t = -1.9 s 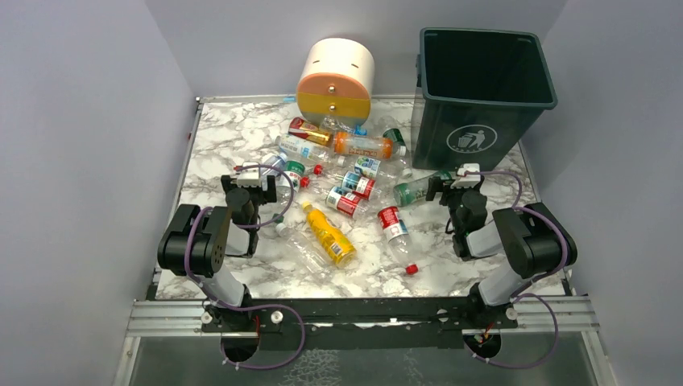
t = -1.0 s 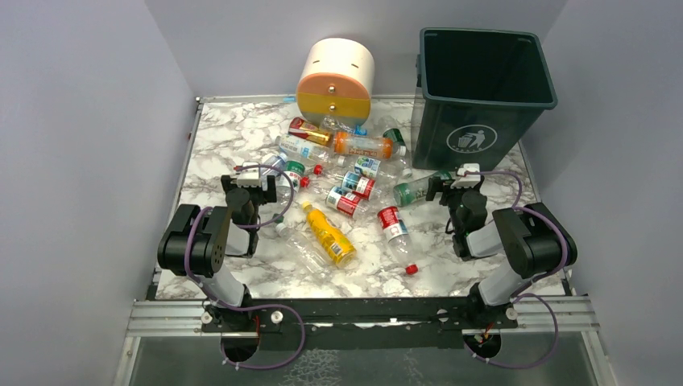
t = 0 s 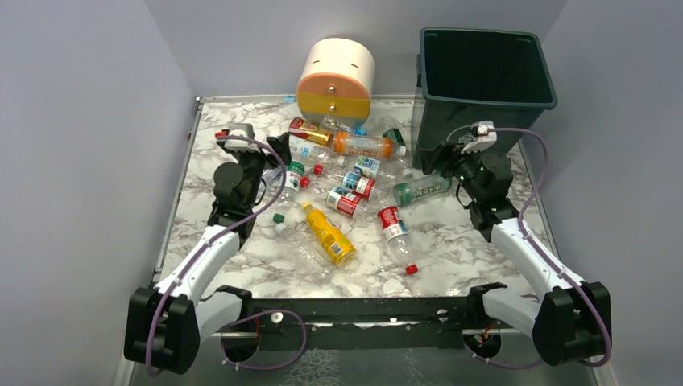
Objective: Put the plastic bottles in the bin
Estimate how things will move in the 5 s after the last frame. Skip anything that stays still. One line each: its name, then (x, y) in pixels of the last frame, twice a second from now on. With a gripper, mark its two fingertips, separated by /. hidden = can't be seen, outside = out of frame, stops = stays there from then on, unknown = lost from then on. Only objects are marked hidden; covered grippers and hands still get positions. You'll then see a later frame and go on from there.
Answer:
clear bottle with red label and red cap: (396, 237) (396, 237) (396, 237) (396, 237) (396, 237) (394, 236) (393, 212) (392, 145) (412, 71) (468, 40) (485, 47)
robot's left gripper: (255, 133)/(287, 133) (288, 133)/(313, 134) (320, 161)/(341, 164) (326, 193)/(352, 196) (317, 203)/(344, 205) (316, 205)/(343, 208) stops
robot's right gripper: (420, 149)/(447, 147) (402, 172)/(420, 170) (380, 210)/(401, 207) (386, 224)/(412, 221) (385, 235)/(410, 231) (387, 234)/(402, 231) (386, 211)/(401, 208) (387, 160)/(404, 156) (396, 83)/(415, 81) (457, 41)/(475, 46) (484, 36)/(496, 45)

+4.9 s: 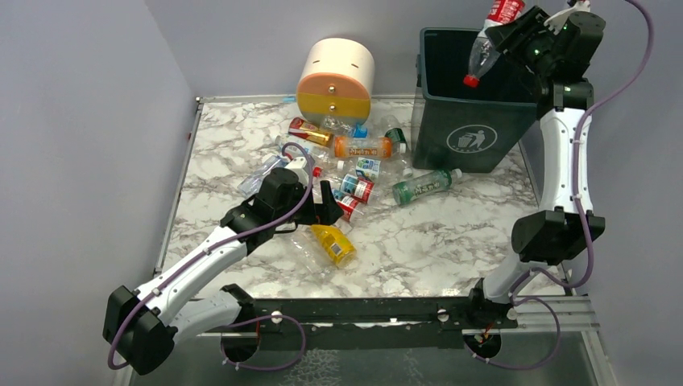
clear bottle with red label and red cap: (496, 31) (452, 96) hidden hidden hidden hidden hidden hidden hidden hidden hidden
robot's right gripper: (488, 31)/(500, 40) (472, 50)/(495, 64) (476, 72)/(501, 81) (424, 150)/(445, 157) (417, 183)/(436, 198) (416, 184)/(433, 204) (416, 186)/(428, 211) (418, 183)/(426, 209) (418, 178)/(425, 202) (418, 179)/(423, 198) (424, 187)/(431, 202)

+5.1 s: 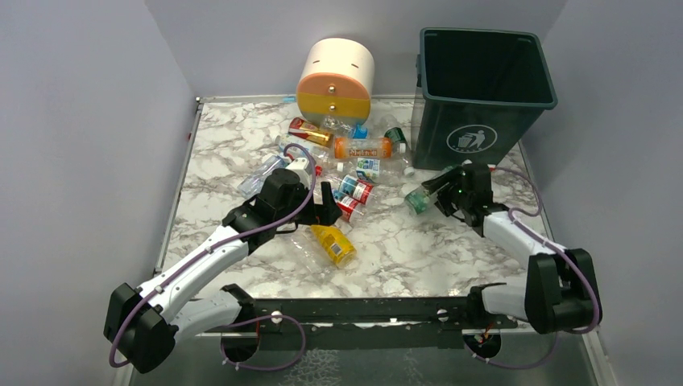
green-label bottle with white cap: (435, 188) (444, 194) (466, 144) (470, 85) (466, 53) (492, 38) (474, 84) (470, 104) hidden hidden hidden
robot's left gripper: (315, 209)/(342, 213) (315, 208)/(343, 212) (322, 198)/(349, 202) (324, 195)/(351, 200) (324, 204)/(350, 210) (325, 208)/(350, 215) (328, 201)/(355, 206) (322, 191)/(350, 191) (311, 188)/(342, 187) (291, 183)/(321, 181) (269, 191)/(296, 188)
robot's right gripper: (425, 184)/(433, 198) (431, 197)/(441, 206) (449, 149)/(462, 156) (450, 88)/(464, 97) (446, 52)/(459, 62) (473, 34)/(489, 48) (463, 50)/(488, 68) (475, 44)/(500, 59) (398, 96)/(418, 99) (336, 208)/(357, 196) (329, 240)/(353, 225)

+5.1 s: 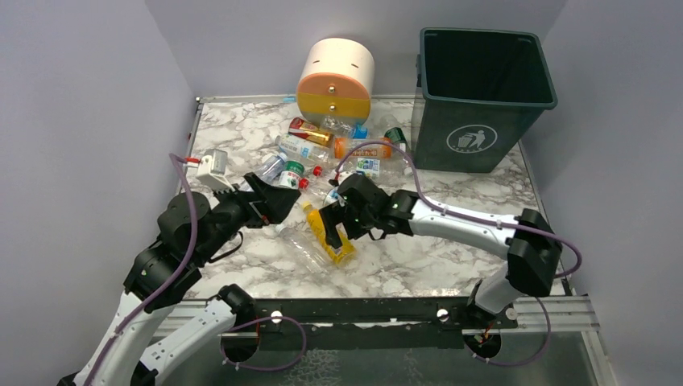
yellow juice bottle: (330, 235) (330, 235) (331, 235) (335, 231) (344, 211) (353, 182) (376, 130) (408, 74) (454, 49) (473, 45) (457, 45)
robot's left gripper: (274, 194)/(300, 191) (291, 199)/(319, 198) (304, 194)/(331, 193) (306, 192)/(333, 191) (303, 193)/(331, 190) (305, 194)/(332, 191) (304, 199)/(332, 195) stops
robot's right gripper: (328, 239)/(353, 224) (319, 235)/(344, 220) (323, 245)/(346, 230) (331, 248)/(349, 236) (335, 226)/(354, 213) (348, 202)/(370, 190) (367, 151)/(393, 143) (395, 94)/(422, 90) (438, 66)/(462, 70) (455, 55)/(476, 62) (444, 55)/(463, 63)

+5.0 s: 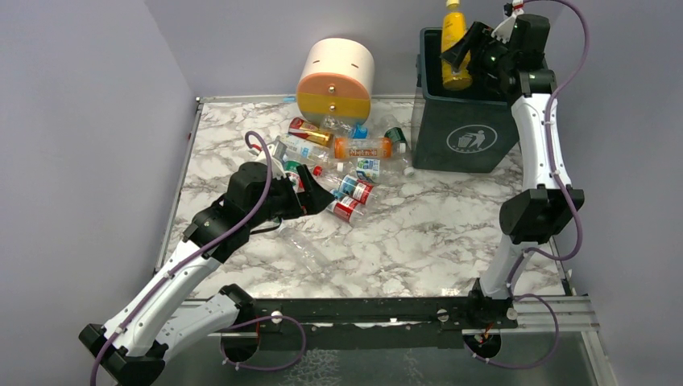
robot's right gripper: (443, 55)/(463, 63) (440, 53)/(462, 62) (421, 70)/(446, 71) (369, 133)/(391, 125) (342, 159)/(363, 149) (330, 176)/(350, 168) (323, 184)/(342, 176) (320, 194)/(339, 186) (317, 199)/(336, 189) (319, 205)/(336, 195) (322, 206)/(335, 198)

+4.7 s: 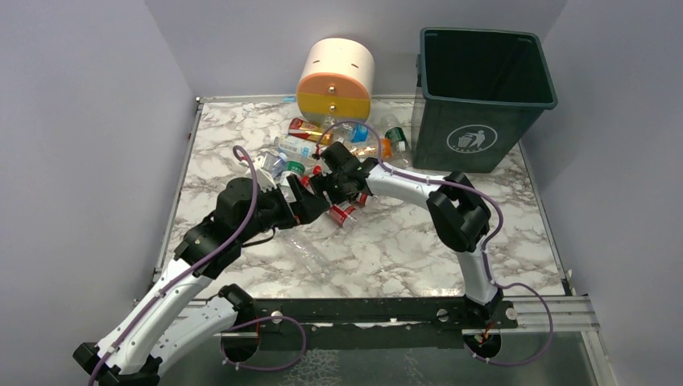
clear bottle with red label and red cap: (333, 206) (334, 201) (334, 188) (331, 156) (361, 111) (400, 67) (447, 36) (494, 28) (524, 37) (511, 54) (477, 101)
robot's right gripper: (319, 207)/(337, 197) (323, 206)/(336, 198) (323, 188)/(336, 180) (319, 155)/(334, 147) (338, 117)/(355, 110) (390, 59)/(409, 58) (440, 27)/(455, 33) (488, 17)/(497, 27) (519, 26)/(528, 37) (521, 23)/(534, 35) (515, 27)/(533, 44)

